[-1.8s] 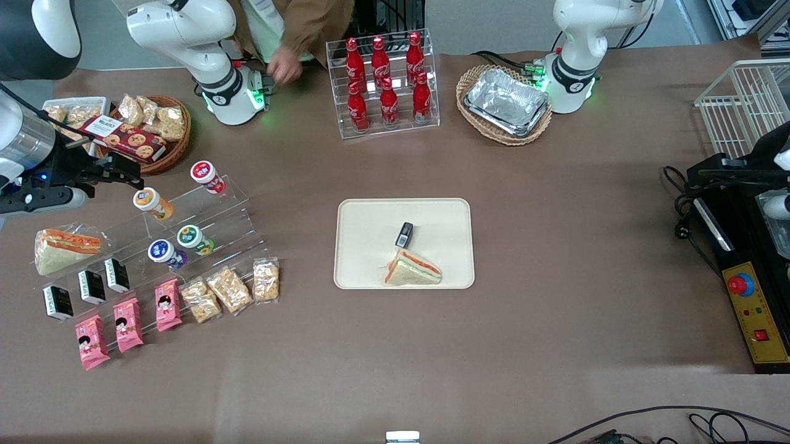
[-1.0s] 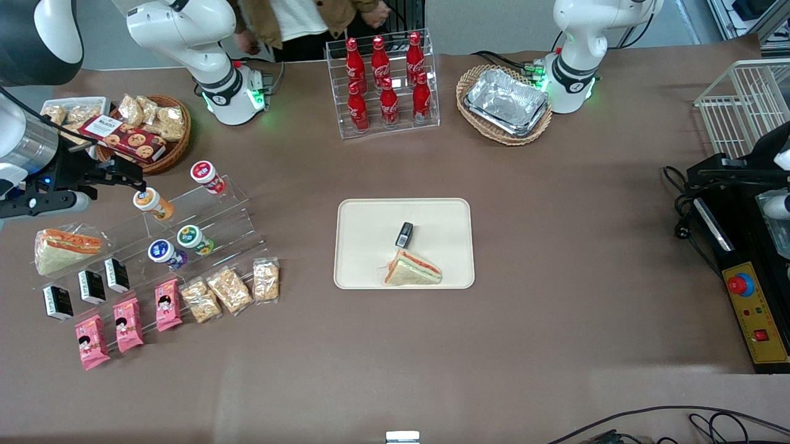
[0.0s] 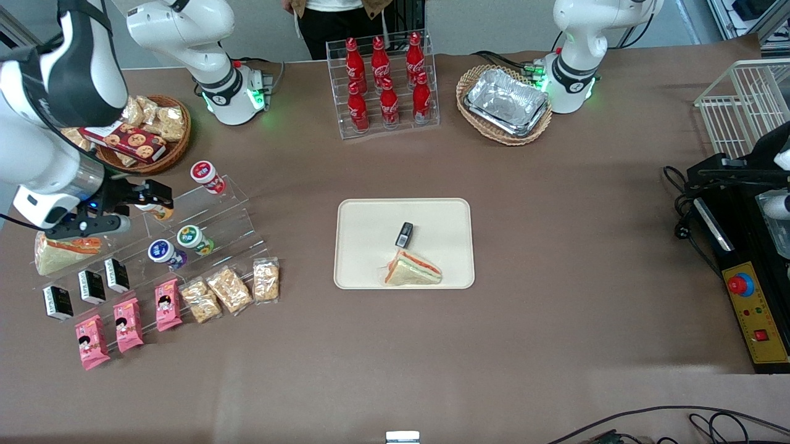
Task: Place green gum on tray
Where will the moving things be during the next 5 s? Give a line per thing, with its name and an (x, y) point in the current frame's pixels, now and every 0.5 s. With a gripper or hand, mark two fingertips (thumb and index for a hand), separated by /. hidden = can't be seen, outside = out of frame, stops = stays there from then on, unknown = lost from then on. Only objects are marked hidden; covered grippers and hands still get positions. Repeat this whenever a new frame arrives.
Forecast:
green gum bottle: (194, 239) (194, 239) (194, 239) (194, 239) (194, 239) (194, 239) (197, 239) (195, 238) (179, 224) (165, 209) (214, 183)
human hand on the left: outside (283, 17)/(283, 31) outside outside outside outside outside (298, 6)/(299, 15) outside outside outside
human hand on the right: outside outside outside outside outside outside outside outside outside (399, 10)/(404, 16) (412, 21)/(420, 29)
gripper: (130, 212)/(171, 205) (150, 225)/(187, 219) (167, 233)/(202, 227) (174, 236)/(208, 231) (177, 242)/(211, 237) (179, 244)/(213, 239) (188, 246)/(209, 243) (186, 246)/(207, 242) (164, 230)/(186, 224) (145, 214)/(169, 207) (192, 182)/(218, 178)

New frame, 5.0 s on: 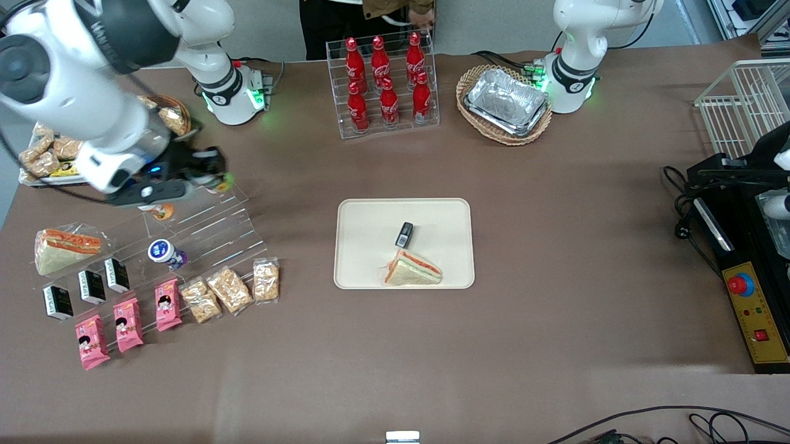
green gum bottle: (216, 183) hidden hidden hidden hidden hidden hidden (363, 222) stops
human hand on the left: outside outside (251, 37)/(246, 44) (290, 32)/(285, 41) (312, 25)/(307, 35) (308, 19)/(302, 29) (301, 15)/(297, 24) (294, 11)/(291, 19) (289, 11)/(286, 20) stops
human hand on the right: (412, 21)/(421, 30) (384, 24)/(392, 33) (356, 26)/(363, 36) (386, 32)/(393, 41) outside outside outside outside outside outside outside
gripper: (195, 181)/(221, 177) (271, 170)/(296, 169) (317, 189)/(339, 191) (344, 205)/(365, 207) (351, 218)/(370, 220) (351, 221)/(370, 222) (353, 223)/(371, 224) (347, 224)/(373, 226) (334, 230)/(366, 233) (291, 227)/(327, 228) (227, 199)/(268, 197)

